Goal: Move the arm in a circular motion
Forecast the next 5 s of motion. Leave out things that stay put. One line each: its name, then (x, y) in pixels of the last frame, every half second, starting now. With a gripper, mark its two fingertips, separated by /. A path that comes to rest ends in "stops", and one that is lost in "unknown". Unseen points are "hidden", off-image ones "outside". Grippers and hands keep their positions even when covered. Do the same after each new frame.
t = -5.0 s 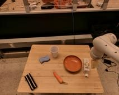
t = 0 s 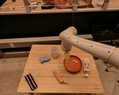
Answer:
robot's right gripper: (67, 61)/(62, 50) (72, 61)/(68, 50) (76, 62)/(72, 51) (76, 64)/(72, 52) (77, 65)/(73, 54) (78, 68)/(73, 56) (75, 68)/(69, 57) (73, 69)/(67, 57) (72, 68)/(65, 56) (73, 67)/(66, 56) (75, 67)/(69, 55)

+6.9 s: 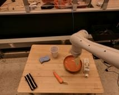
robot's right gripper: (76, 66)/(69, 55) (77, 66)/(70, 55) (77, 63)/(69, 52) (83, 61)/(76, 51) (90, 70)/(83, 57) (85, 75)/(79, 61) (73, 72)/(67, 59) (70, 66)/(63, 54) (75, 55)/(69, 45) (86, 50)/(80, 41) (96, 55)/(90, 45)

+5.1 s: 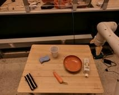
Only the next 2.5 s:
robot's right gripper: (96, 56)/(90, 46) (95, 63)/(89, 52) (84, 74)/(79, 61) (71, 74)/(67, 61) (68, 62)/(62, 51) (74, 54)/(68, 44)

